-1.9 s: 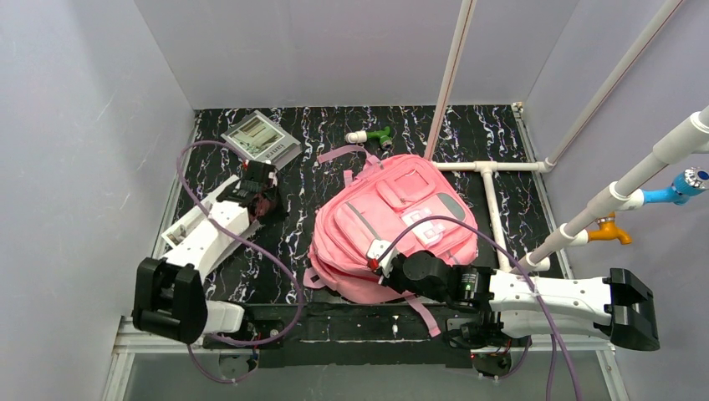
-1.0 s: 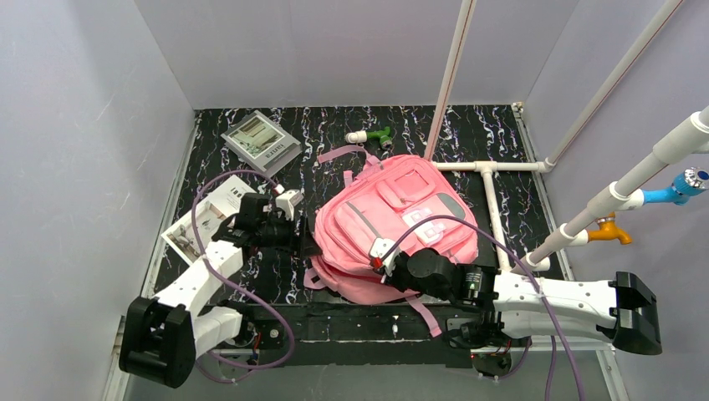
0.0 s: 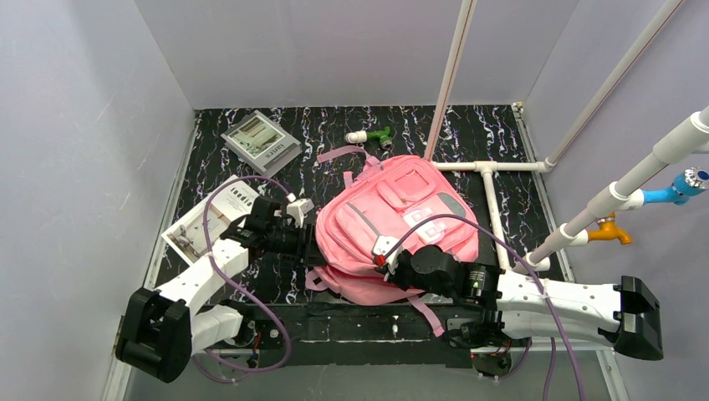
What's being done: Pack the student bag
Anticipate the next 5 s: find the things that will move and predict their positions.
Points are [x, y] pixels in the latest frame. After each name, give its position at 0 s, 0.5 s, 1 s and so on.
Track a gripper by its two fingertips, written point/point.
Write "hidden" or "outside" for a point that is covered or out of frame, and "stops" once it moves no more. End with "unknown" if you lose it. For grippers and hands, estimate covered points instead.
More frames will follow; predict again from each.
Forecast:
robot's left gripper: [318, 262]/[326, 263] [318, 253]/[327, 257] [330, 255]/[331, 256] [317, 253]/[318, 254] [306, 235]/[308, 236] [319, 217]/[321, 217] [316, 190]/[317, 190] [316, 190]/[320, 190] [306, 207]/[320, 195] [294, 203]/[312, 187] [229, 207]/[257, 186]
robot's right gripper: [377, 264]/[377, 264] [377, 264]/[377, 264] [377, 264]/[377, 264] [377, 263]/[377, 263] [379, 263]/[379, 263] [376, 265]/[376, 265] [373, 266]/[373, 266] [371, 262]/[371, 262] [364, 237]/[364, 237] [364, 230]/[364, 230] [349, 260]/[359, 246]

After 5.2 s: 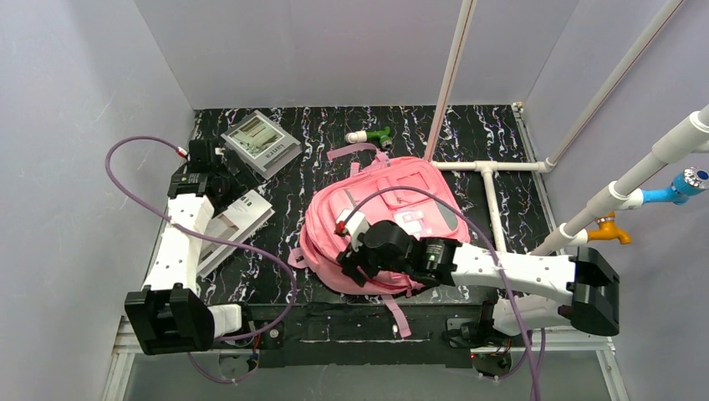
large white book: [220, 229] [222, 227] [223, 227] [223, 227] [222, 228] [222, 229] [242, 216] [256, 213] [264, 207] [273, 203] [281, 201]
robot's left gripper: [226, 207]/[255, 186] [196, 181]/[230, 159] [252, 175]/[280, 162] [265, 171]/[292, 163] [266, 170]/[293, 163] [256, 183]/[286, 177] [226, 166]/[254, 152] [225, 165]/[246, 154] [248, 171]/[261, 163] [264, 177]/[273, 170] [275, 183]/[283, 173]
robot's right gripper: [342, 269]/[356, 247] [266, 225]/[288, 206] [266, 196]/[283, 193] [265, 204]/[275, 203] [264, 206]/[264, 206] [266, 194]/[266, 194] [282, 172]/[282, 172] [293, 170]/[293, 170] [303, 164]/[303, 164] [309, 156]/[309, 156] [316, 157]/[316, 157]

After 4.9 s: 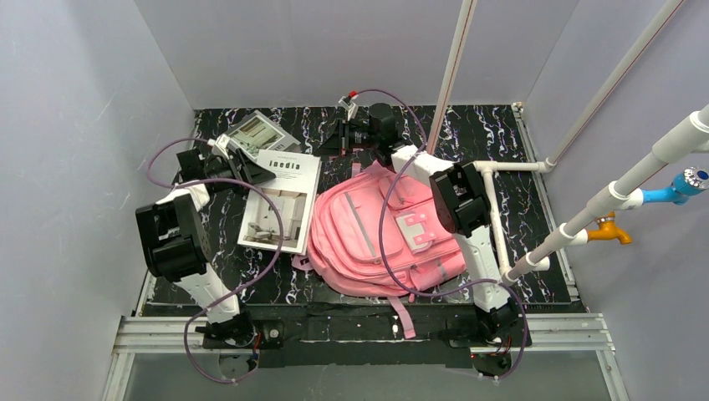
large white book: [280, 202] [286, 201] [285, 202] [297, 201] [333, 197] [340, 190] [320, 156] [326, 139] [338, 147] [336, 162] [321, 166]
robot's left gripper: [268, 183]/[276, 175] [281, 183]/[287, 172] [285, 191]/[290, 186] [276, 163]/[284, 162] [334, 193]/[336, 195] [310, 170]/[314, 166] [291, 151]/[293, 144] [291, 146]/[291, 138] [284, 157]/[299, 142] [276, 165]/[288, 149] [299, 170]/[300, 163]
robot's right gripper: [313, 153]/[313, 153] [316, 158]/[316, 158] [318, 159]/[329, 158] [335, 151]/[355, 145] [383, 164]/[400, 154] [386, 188]/[401, 184] [353, 184]/[357, 197] [349, 165]/[349, 172] [380, 149]/[378, 156] [388, 161]/[383, 167] [385, 165]/[380, 172]

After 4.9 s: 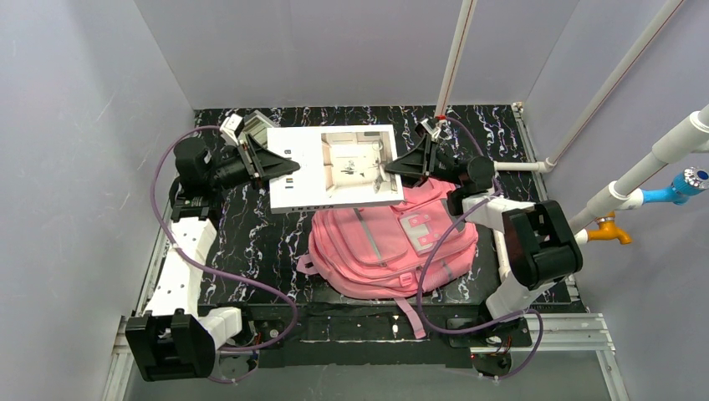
pink backpack: [393, 228] [393, 228] [393, 228] [393, 227] [394, 226] [390, 215] [391, 211] [393, 208] stops
large white book: [335, 168] [285, 161] [247, 165] [247, 172] [255, 175] [261, 159] [283, 192] [303, 208] [314, 212] [322, 218] [330, 224]
white pipe frame with taps: [576, 177] [576, 177] [576, 177] [576, 177] [576, 177] [566, 166] [559, 160] [556, 156] stops
robot's left gripper: [299, 172]/[300, 165] [265, 151]/[272, 145] [223, 168]/[235, 162] [223, 174]/[236, 168] [229, 176]/[242, 170] [234, 160]/[245, 154] [258, 200]/[268, 194] [280, 216]/[286, 208] [268, 220]/[277, 213] [293, 235]/[298, 227] [303, 230]/[307, 221]
robot's right gripper: [384, 167]/[380, 172] [386, 175]/[406, 181] [336, 258]/[358, 232] [339, 276]/[350, 251] [350, 259]/[350, 259] [371, 203]/[371, 203] [371, 202]/[371, 202] [374, 198]/[374, 198] [374, 194]/[374, 194] stops

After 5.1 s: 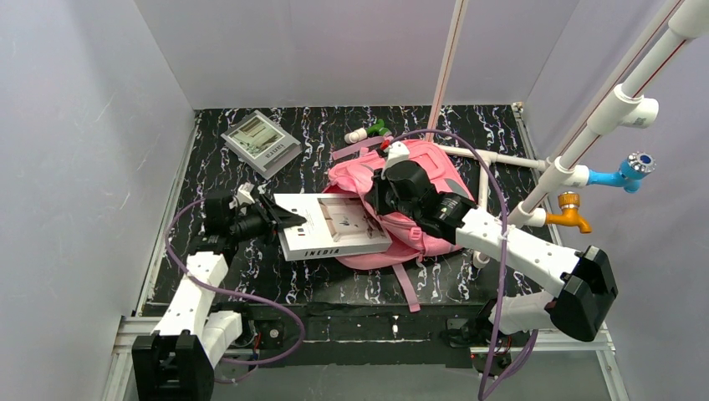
large white book: [331, 225] [339, 223] [345, 221] [349, 216] [359, 206] [361, 203] [359, 203] [356, 203] [379, 201] [384, 202] [383, 208]
robot's left gripper: [302, 229]/[305, 220] [309, 226]/[313, 217] [315, 224]/[319, 215] [320, 220]/[323, 211] [329, 207]/[331, 200] [352, 202]/[355, 195] [329, 208]/[332, 201] [331, 206]/[333, 199] [359, 206]/[362, 199] [346, 214]/[358, 202] [288, 212]/[312, 204]
robot's right gripper: [368, 195]/[368, 195] [367, 191]/[367, 191] [364, 193]/[364, 193] [353, 190]/[353, 190] [346, 194]/[346, 194] [351, 193]/[351, 193] [364, 193]/[364, 193] [366, 185]/[366, 185] [351, 192]/[351, 192] [354, 194]/[354, 194] [358, 201]/[358, 201]

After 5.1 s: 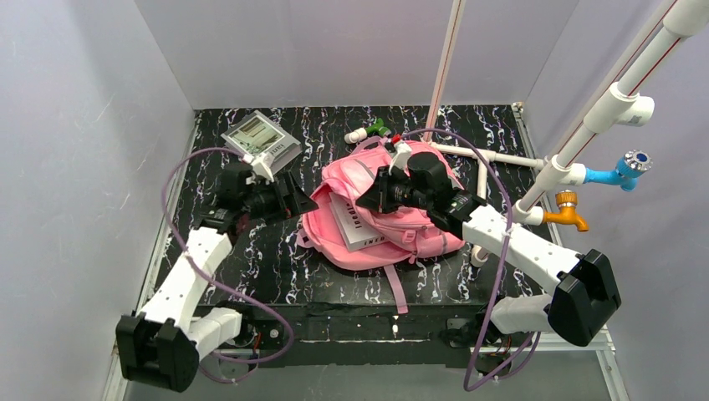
small grey book: [261, 143] [261, 143] [261, 143] [265, 140] [267, 149] [267, 160] [269, 173] [264, 173] [263, 176] [259, 175] [254, 154]
robot's left gripper: [295, 213]/[318, 205] [256, 186]/[268, 168] [256, 175]/[260, 163] [263, 158]/[263, 156] [264, 159]/[264, 158] [262, 171]/[263, 170] [264, 184]/[264, 183] [264, 184]/[264, 183] [265, 184]/[265, 183] [263, 179]/[264, 177] [245, 129]/[262, 119]
robot's right gripper: [358, 199]/[358, 199] [348, 224]/[352, 222] [342, 225]/[355, 217] [345, 221]/[359, 212] [331, 218]/[354, 197] [299, 222]/[310, 192] [281, 220]/[289, 192] [286, 217]/[295, 189] [280, 212]/[288, 183] [268, 197]/[272, 185] [271, 169]/[281, 159]

